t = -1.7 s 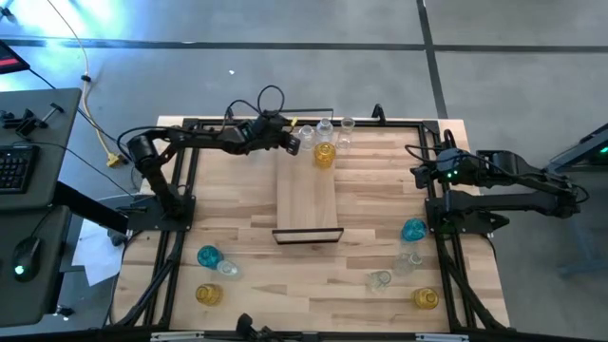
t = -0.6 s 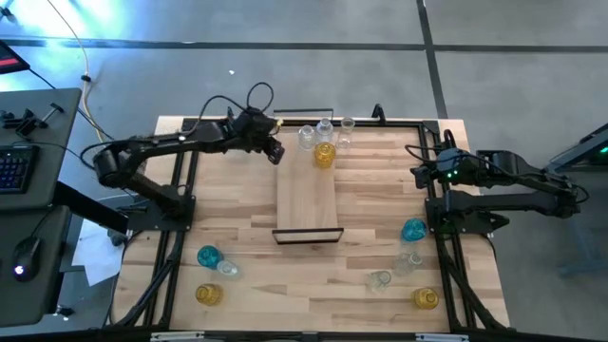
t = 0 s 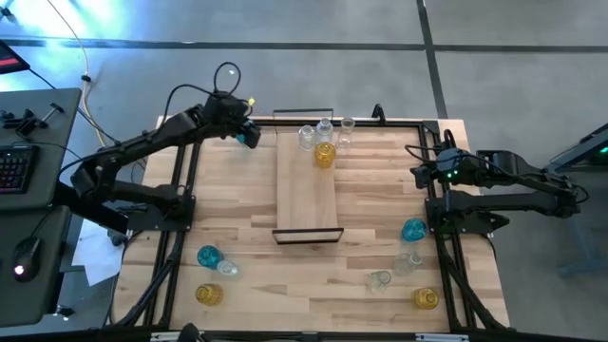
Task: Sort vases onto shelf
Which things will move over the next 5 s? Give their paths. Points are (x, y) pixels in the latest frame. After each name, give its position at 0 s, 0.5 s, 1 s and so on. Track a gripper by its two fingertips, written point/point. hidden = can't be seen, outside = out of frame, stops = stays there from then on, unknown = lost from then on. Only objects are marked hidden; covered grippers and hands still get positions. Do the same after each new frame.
robot's left gripper: (249, 119)/(260, 128) (241, 113)/(252, 120) (231, 117)/(244, 125) (231, 110)/(243, 119) (234, 112)/(246, 122) (235, 116)/(247, 125) (237, 122)/(248, 131) (239, 121)/(251, 130) (240, 124)/(247, 130) (239, 130)/(242, 132) (231, 124)/(240, 133)

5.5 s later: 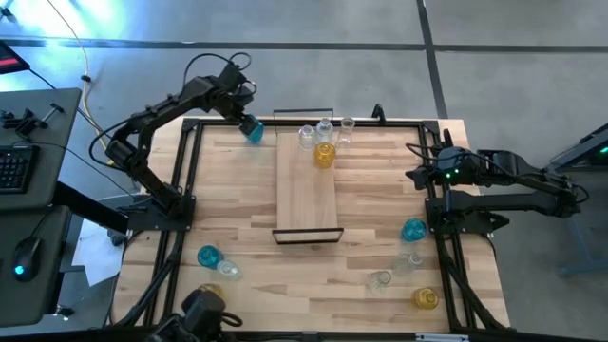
square blue glass vase: (253, 130) (252, 130) (252, 131) (252, 131) (253, 131) (252, 131) (249, 134) (255, 140) (274, 153) (289, 168) (305, 166)
robot's left gripper: (242, 117)/(253, 126) (244, 115)/(254, 126) (246, 115)/(256, 126) (248, 119)/(258, 130) (247, 118)/(255, 127) (248, 120)/(255, 128) (245, 124)/(252, 131) (244, 125)/(252, 132) (265, 143)/(270, 152) (282, 161)/(286, 170) (304, 156)/(306, 167)

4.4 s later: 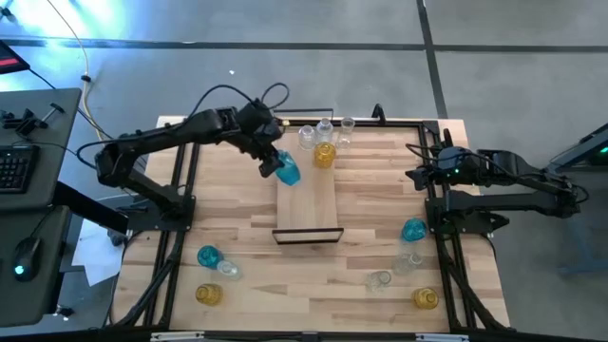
square blue glass vase: (286, 168) (302, 166) (313, 174) (316, 182) (318, 182) (320, 182) stops
robot's left gripper: (279, 156)/(283, 165) (300, 162)/(302, 172) (309, 161)/(311, 172) (314, 169)/(314, 180) (318, 168)/(318, 179) (322, 166)/(322, 177) (321, 167)/(321, 178) (322, 171)/(323, 182) (323, 170)/(323, 183) (322, 170)/(323, 183) (323, 165)/(323, 181)

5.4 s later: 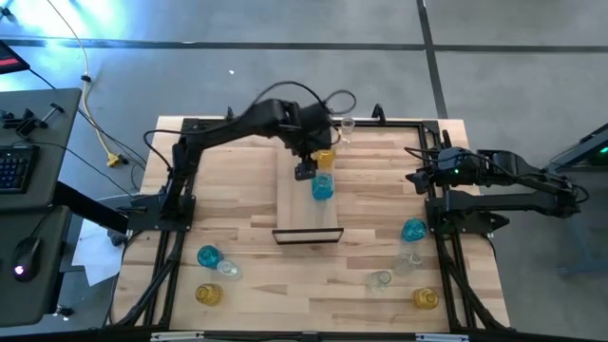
robot's left gripper: (316, 151)/(316, 168) (311, 172)/(311, 174) (318, 185)/(318, 185) (322, 199)/(322, 199) (323, 204)/(323, 204) (318, 202)/(318, 202) (318, 201)/(318, 201) (318, 199)/(318, 199) (316, 209)/(316, 209) (324, 214)/(324, 214) (311, 200)/(311, 200)

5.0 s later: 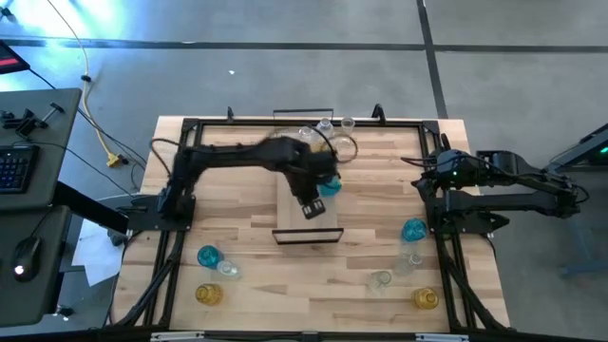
robot's left gripper: (311, 200)/(311, 200) (340, 161)/(340, 161) (249, 104)/(249, 104) (213, 99)/(213, 99) stops
robot's right gripper: (411, 183)/(421, 175) (405, 180)/(414, 173) (374, 170)/(374, 169) (342, 184)/(342, 184) (331, 203)/(331, 203) (325, 205)/(325, 205) (330, 201)/(330, 201) (332, 195)/(332, 195) stops

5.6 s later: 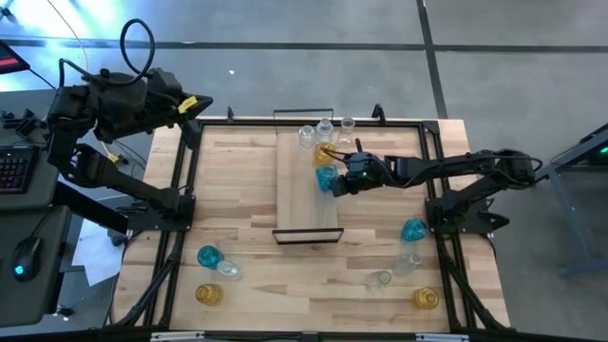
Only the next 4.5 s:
round blue glass vase: (413, 230) (413, 230) (413, 230) (413, 230) (413, 230) (413, 230) (414, 230) (415, 231) (411, 226) (394, 200)
robot's left gripper: (211, 98)/(212, 98) (213, 98)/(213, 98) (215, 99)/(215, 99) (223, 103)/(223, 103) (226, 109)/(226, 109) stops
robot's right gripper: (328, 186)/(328, 186) (320, 191)/(320, 191) (332, 191)/(332, 191) (395, 204)/(396, 204) (401, 226)/(417, 217) (404, 231)/(421, 221) (410, 232)/(426, 223) (415, 231)/(421, 228) (411, 228)/(416, 224) (402, 201)/(408, 197)

